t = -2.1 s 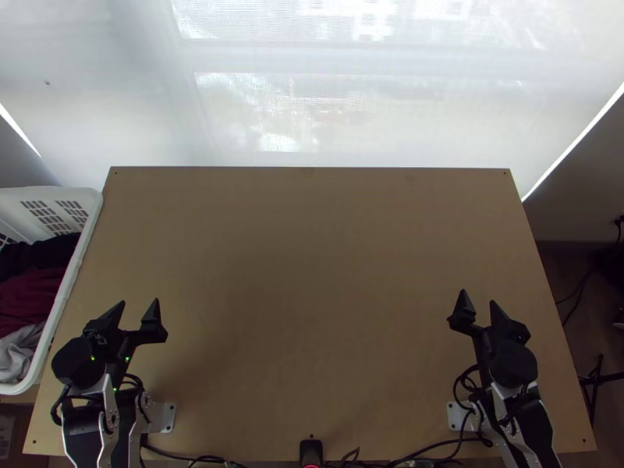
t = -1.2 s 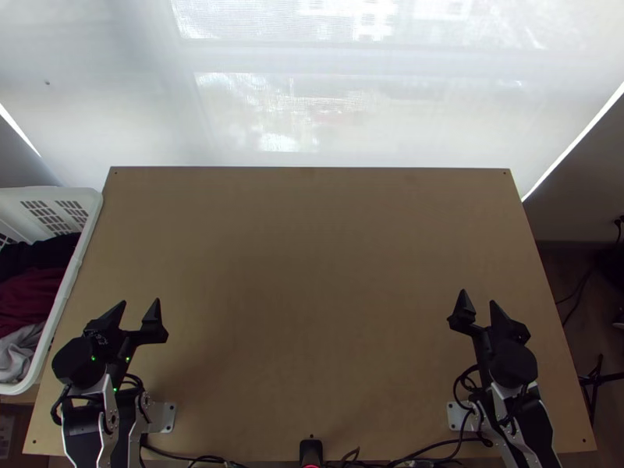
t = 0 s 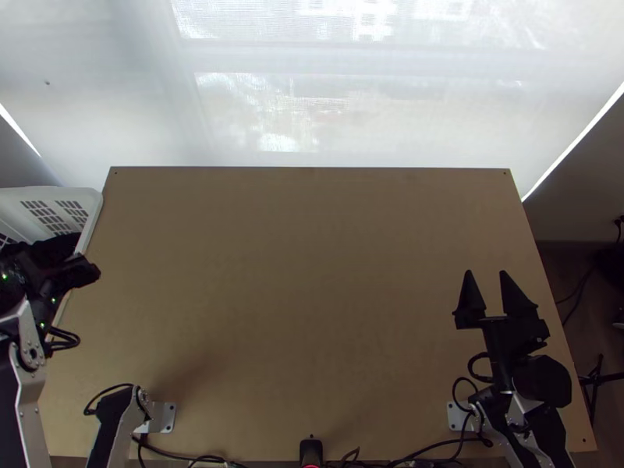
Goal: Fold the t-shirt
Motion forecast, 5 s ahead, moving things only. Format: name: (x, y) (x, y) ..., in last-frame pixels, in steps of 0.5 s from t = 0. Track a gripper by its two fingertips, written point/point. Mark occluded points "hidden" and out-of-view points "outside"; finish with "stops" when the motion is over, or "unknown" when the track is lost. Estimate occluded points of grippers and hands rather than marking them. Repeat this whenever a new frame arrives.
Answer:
maroon t-shirt: (23, 298) (23, 298) (23, 298) (23, 298) (23, 298) (25, 262) (27, 216) (78, 140) (166, 145) (247, 180) (327, 222)
robot's left gripper: (43, 271)/(86, 255) (8, 240)/(51, 221) (2, 268)/(39, 250) (7, 290)/(38, 275) (25, 287)/(36, 282) (7, 254)/(7, 254) outside outside outside (372, 86)/(372, 86) (358, 151)/(358, 151)
robot's right gripper: (464, 270)/(500, 270) (448, 241)/(488, 244) (439, 236)/(481, 239) (431, 237)/(474, 235) (428, 236)/(471, 234) (429, 239)/(472, 237) (432, 241)/(475, 240) (437, 243)/(480, 242) (442, 244)/(486, 244) (459, 245)/(504, 249) (457, 244)/(500, 249)

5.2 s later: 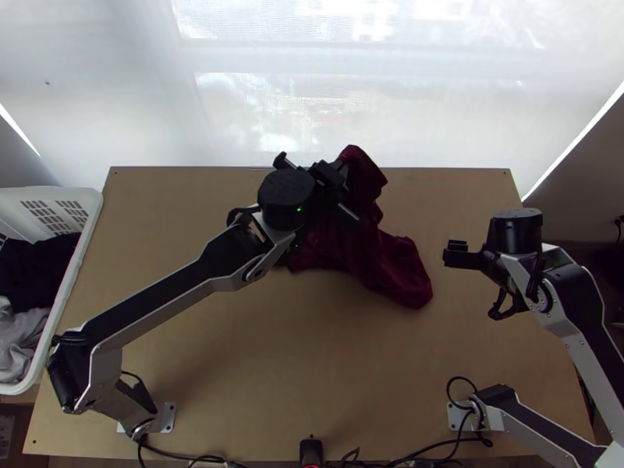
maroon t-shirt: (359, 239) (346, 268) (330, 283) (312, 291) (310, 291) (310, 291) (311, 291) (311, 292) (312, 294) stops
robot's left gripper: (352, 159)/(352, 159) (306, 256)/(306, 256) (235, 328)/(235, 328) (196, 313)/(214, 335) (167, 278)/(198, 289) (163, 278)/(194, 286) (166, 275)/(196, 282) (165, 274)/(196, 282) (186, 258)/(215, 268) (232, 256)/(258, 272) (268, 289)/(287, 315)
robot's right gripper: (449, 245)/(492, 248) (435, 243)/(476, 244) (419, 234)/(459, 234) (404, 242)/(444, 234) (351, 273)/(378, 250) (340, 271)/(360, 248) (352, 258)/(358, 252) (358, 248)/(358, 248) (377, 244)/(377, 244) (405, 291)/(405, 291) (392, 258)/(392, 258)

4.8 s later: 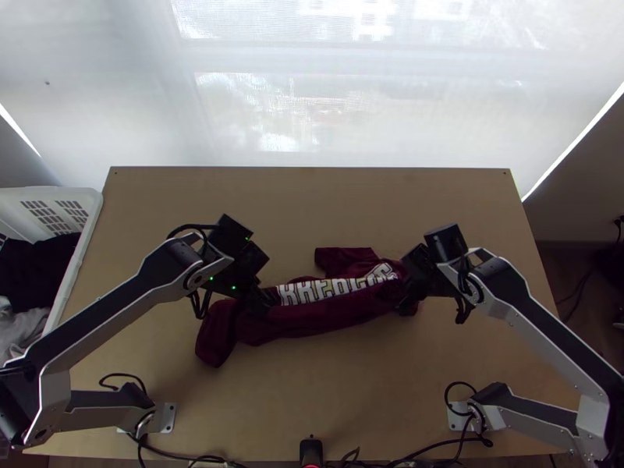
robot's left gripper: (257, 284)/(277, 307) (279, 289)/(296, 317) (298, 296)/(313, 323) (311, 294)/(327, 318) (323, 298)/(331, 309) (324, 302)/(329, 311) (323, 307)/(328, 317) (321, 304)/(327, 316) (323, 306)/(325, 311) (319, 295)/(323, 303) (323, 307)/(323, 307)
robot's right gripper: (401, 284)/(401, 284) (376, 225)/(376, 225) (357, 231)/(377, 218) (359, 247)/(386, 228) (368, 259)/(395, 240) (371, 261)/(399, 243) (372, 262)/(400, 244) (372, 263)/(400, 245) (374, 265)/(401, 247) stops

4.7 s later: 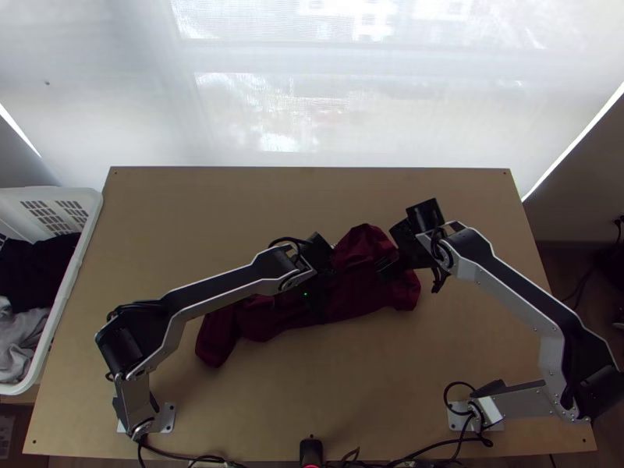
maroon t-shirt: (312, 293) (312, 293) (312, 293) (312, 293) (312, 293) (312, 293) (312, 293) (312, 289) (286, 260) (234, 228) (202, 226)
robot's left gripper: (320, 298)/(323, 304) (325, 302)/(325, 302) (316, 261)/(316, 261) (316, 286)/(323, 297) (318, 299)/(326, 312) (323, 306)/(326, 312) (326, 304)/(326, 304) (323, 256)/(323, 256) (243, 140)/(243, 140) (93, 77)/(93, 77) (39, 109)/(39, 109)
robot's right gripper: (375, 268)/(402, 249) (376, 264)/(404, 247) (377, 259)/(405, 241) (382, 263)/(410, 245) (383, 265)/(411, 247) (384, 267)/(412, 249) (385, 267)/(414, 250) (385, 265)/(414, 248) (387, 263)/(416, 245) (386, 263)/(415, 245) (362, 271)/(387, 249)

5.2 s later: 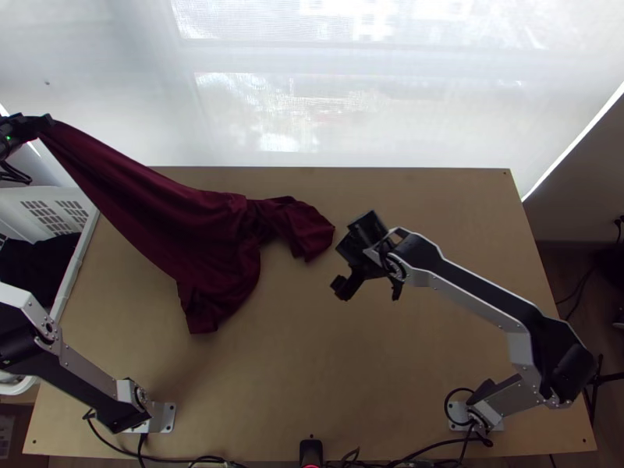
maroon t-shirt: (197, 228) (197, 232) (198, 233) (194, 230) (193, 223) (207, 220) (227, 237) (244, 250) (257, 253) (268, 256) (268, 259)
robot's left gripper: (32, 118)/(32, 118) (28, 138)/(28, 138) (34, 144)/(34, 144) (27, 138)/(27, 138) outside outside outside outside (82, 142)/(82, 142) (98, 149)/(98, 149) (114, 165)/(114, 165)
robot's right gripper: (334, 284)/(356, 258) (295, 279)/(313, 251) (303, 258)/(311, 245) (317, 247)/(317, 247) (358, 212)/(359, 212) (411, 183)/(411, 183) (487, 148)/(488, 147) (485, 162)/(486, 162) (417, 157)/(417, 156) (377, 166)/(397, 156) (327, 209)/(355, 187)

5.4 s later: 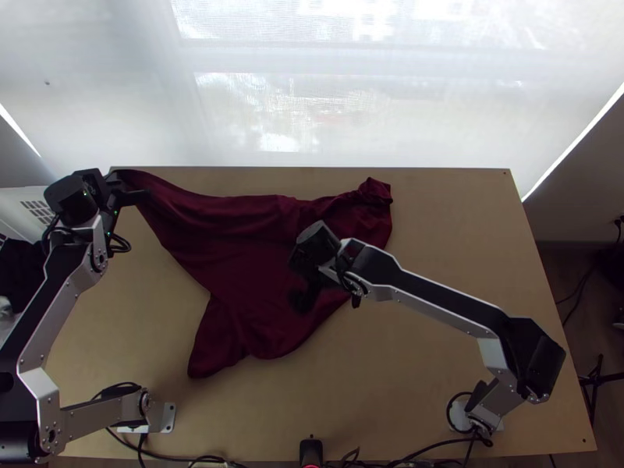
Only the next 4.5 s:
maroon t-shirt: (268, 261) (269, 263) (269, 263) (269, 262) (269, 258) (273, 246) (276, 237) (277, 243) (255, 232) (302, 221)
robot's left gripper: (119, 171)/(119, 171) (123, 178)/(123, 178) (123, 179)/(123, 179) (119, 179)/(119, 179) (110, 176)/(110, 176) (77, 163)/(77, 163) (51, 172)/(51, 172) (6, 194)/(6, 194) outside outside
robot's right gripper: (287, 291)/(303, 259) (283, 344)/(291, 309) (281, 361)/(287, 328) (285, 348)/(285, 345) (295, 314)/(295, 314) (333, 256)/(333, 256) (375, 212)/(375, 212) (427, 186)/(427, 186) (477, 133)/(477, 133) (528, 104)/(528, 104)

